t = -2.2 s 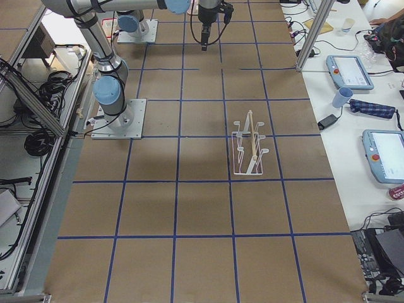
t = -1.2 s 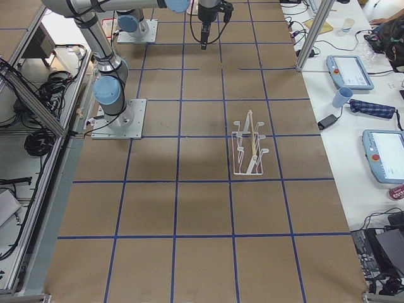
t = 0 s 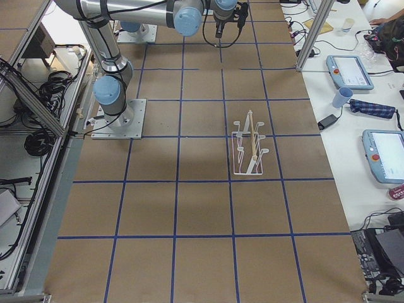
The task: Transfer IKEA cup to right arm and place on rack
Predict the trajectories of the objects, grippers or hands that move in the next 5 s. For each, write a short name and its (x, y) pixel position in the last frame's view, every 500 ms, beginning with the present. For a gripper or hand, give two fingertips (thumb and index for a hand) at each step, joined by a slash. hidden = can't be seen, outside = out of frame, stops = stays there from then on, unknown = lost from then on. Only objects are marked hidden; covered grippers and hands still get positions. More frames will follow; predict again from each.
robot's left gripper: outside outside outside outside outside outside outside/(210, 0) outside outside outside outside
robot's right gripper: (223, 12)/(219, 32) (224, 2)/(220, 23) outside/(223, 15) outside/(218, 9) outside/(218, 3) stops

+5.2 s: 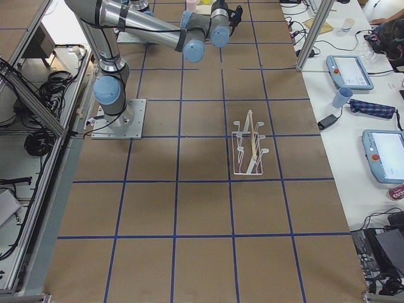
robot's right gripper: outside/(217, 2) outside/(217, 2) outside/(217, 1) outside outside outside outside outside outside stops

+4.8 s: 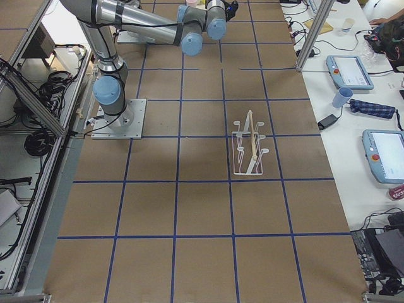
light blue cup: hidden hidden hidden hidden hidden hidden hidden (226, 51) (229, 75) (232, 97) (237, 108)
robot's right gripper: outside outside outside outside outside outside/(219, 5) (228, 19)/(222, 32) (230, 42)/(226, 54) (229, 70)/(228, 81) (234, 87)/(234, 97) (239, 98)/(240, 109)

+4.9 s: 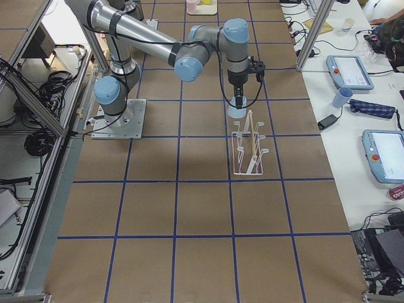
light blue cup: (237, 107) (237, 114) (238, 117) (239, 120) (238, 122) (237, 124) (236, 126) stops
person's hand: (373, 23)/(369, 23) (373, 23)/(369, 23) (376, 19)/(369, 19) (380, 15)/(369, 16) (379, 14)/(371, 14) (377, 14)/(372, 13) outside outside outside outside outside
robot's right gripper: (239, 98)/(239, 108) (239, 104)/(240, 115) (241, 107)/(242, 118) (242, 110)/(242, 121) (241, 113)/(242, 124) (240, 115)/(241, 126) (239, 116)/(240, 128) (238, 112)/(239, 127) (229, 90)/(229, 106) (214, 64)/(212, 79) (209, 47)/(207, 61)

